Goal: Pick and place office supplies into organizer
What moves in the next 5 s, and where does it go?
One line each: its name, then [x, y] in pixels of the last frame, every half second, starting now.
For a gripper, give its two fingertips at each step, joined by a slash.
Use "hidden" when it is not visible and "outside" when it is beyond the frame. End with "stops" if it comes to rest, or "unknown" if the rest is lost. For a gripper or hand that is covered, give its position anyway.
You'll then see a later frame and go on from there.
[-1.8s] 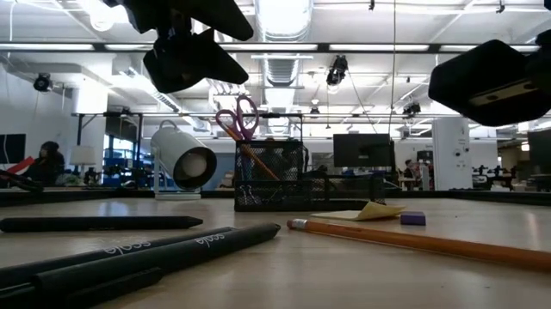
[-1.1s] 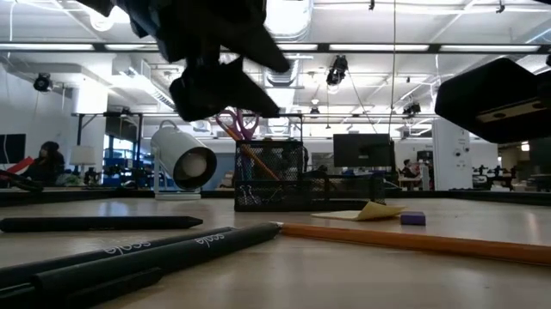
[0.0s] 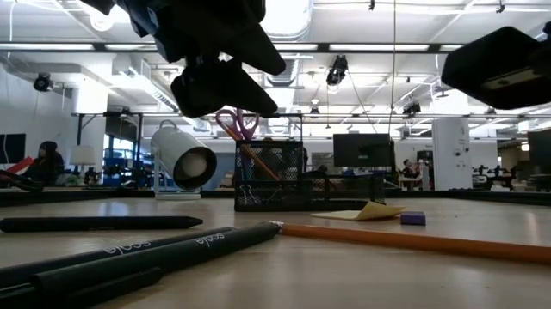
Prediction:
orange pencil: [413, 241] [413, 241] [413, 241] [413, 241] [413, 241] [417, 215] [417, 209] [413, 209] stops
robot's left gripper: [277, 110]/[283, 76] [276, 111]/[282, 77] [276, 112]/[282, 78] [276, 112]/[282, 78] [272, 117]/[278, 85] [271, 118]/[277, 86] [276, 117]/[275, 92] [284, 155]/[273, 155] [284, 171]/[264, 170] [286, 185]/[271, 186] [278, 191]/[272, 192]

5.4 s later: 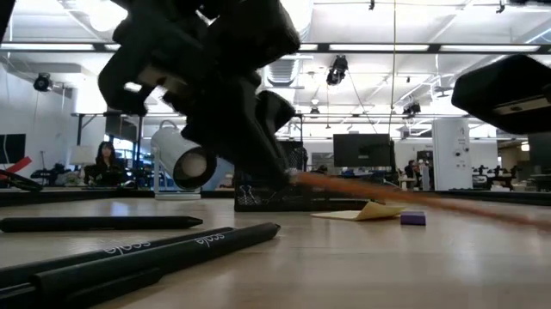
orange pencil: [413, 199] [364, 155] hidden hidden [259, 137] [257, 146] [254, 155] stops
robot's left gripper: [287, 189]/[286, 189] [254, 156]/[253, 157] [199, 46]/[199, 47] [196, 81]/[195, 82] [224, 89]/[223, 90] [227, 95]/[222, 98] [197, 72]/[181, 76] [87, 76]/[67, 62] outside outside outside
robot's right gripper: outside outside [517, 228]/[516, 227] [497, 222]/[496, 222] [499, 222]/[498, 222] [498, 222]/[497, 221] [497, 222]/[497, 221] [370, 210]/[370, 210] [219, 117]/[218, 120] [185, 196]/[188, 189] [180, 198]/[191, 198]

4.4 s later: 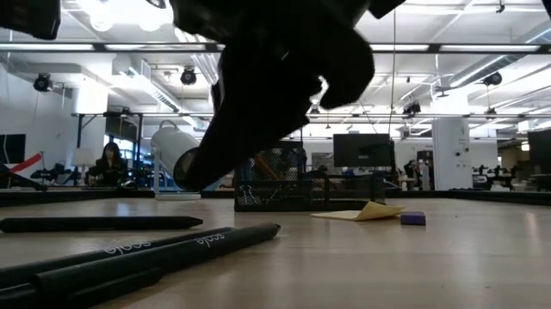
black pen: [101, 224] [101, 224] [101, 224] [101, 224] [100, 225] [117, 221] [124, 198] [112, 185] [107, 182] stops
robot's left gripper: outside outside outside outside outside [13, 152]/[4, 121] [32, 140]/[34, 118] outside outside outside outside
robot's right gripper: [189, 186]/[191, 180] [178, 193]/[188, 191] [180, 214]/[189, 212] [180, 230]/[186, 225] [191, 240]/[192, 238] [193, 228]/[194, 227] [207, 193]/[207, 193] [203, 176]/[203, 176] stops

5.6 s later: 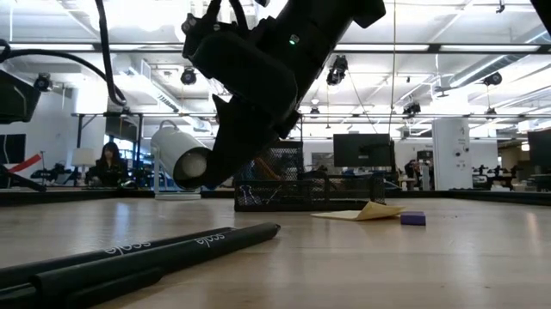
black pen: [105, 185] [27, 210] [1, 218] [1, 218] [2, 216] [5, 215] [18, 200] [130, 95] [256, 41] [280, 95] [278, 139]
robot's left gripper: outside outside outside outside outside outside outside [159, 79]/[160, 78] [263, 19]/[264, 19] [288, 69]/[289, 69] [288, 115]/[289, 115]
robot's right gripper: [209, 185]/[209, 185] [206, 155]/[206, 155] [237, 109]/[237, 109] [240, 125]/[250, 130] [242, 127]/[254, 132] [242, 128]/[253, 132] [242, 131]/[254, 135] [272, 64]/[282, 65] [330, 41]/[341, 44] [344, 53]/[356, 54] [348, 60]/[359, 61]

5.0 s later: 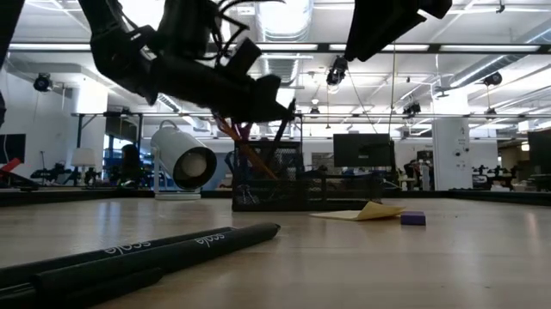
black pen: [278, 139] [276, 154] [274, 166] [274, 166] [274, 166] [274, 166] [274, 166] [274, 166] [274, 166] [274, 166] hidden
robot's left gripper: [288, 115]/[289, 115] [278, 118]/[281, 118] [276, 77]/[286, 72] [233, 41]/[240, 17] outside outside outside outside outside [56, 46]/outside [65, 48]/outside
robot's right gripper: [348, 60]/[359, 61] [352, 67]/[363, 67] [357, 71]/[368, 72] [389, 74]/[396, 77] [437, 43]/[436, 57] outside outside outside [352, 91]/[323, 100] [327, 209]/[291, 197] [263, 197]/[238, 186]

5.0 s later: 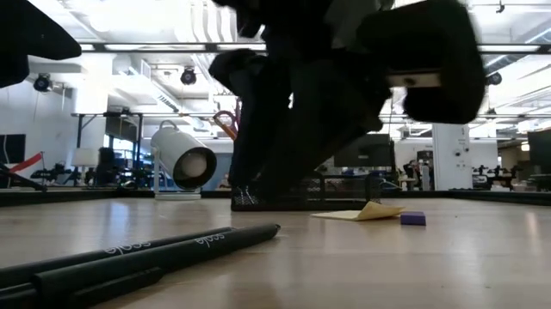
black pen: [145, 264] [145, 264] [145, 264] [148, 264] [155, 249] [147, 157] [191, 67] [236, 28] [242, 23] stops
black pen: [114, 255] [114, 255] [114, 255] [114, 255] [108, 243] stops
robot's left gripper: [65, 48]/outside [65, 48]/outside [65, 48]/outside [65, 42]/outside [65, 41]/outside [68, 27]/outside outside outside outside [181, 32]/[166, 13] [195, 25]/[183, 0]
robot's right gripper: [263, 197]/[238, 186] [284, 222]/[256, 211] [256, 246]/[232, 231] [293, 256]/[270, 246] [288, 254]/[282, 252] [267, 193]/[264, 193] [278, 103]/[277, 104] [305, 40]/[305, 42] stops

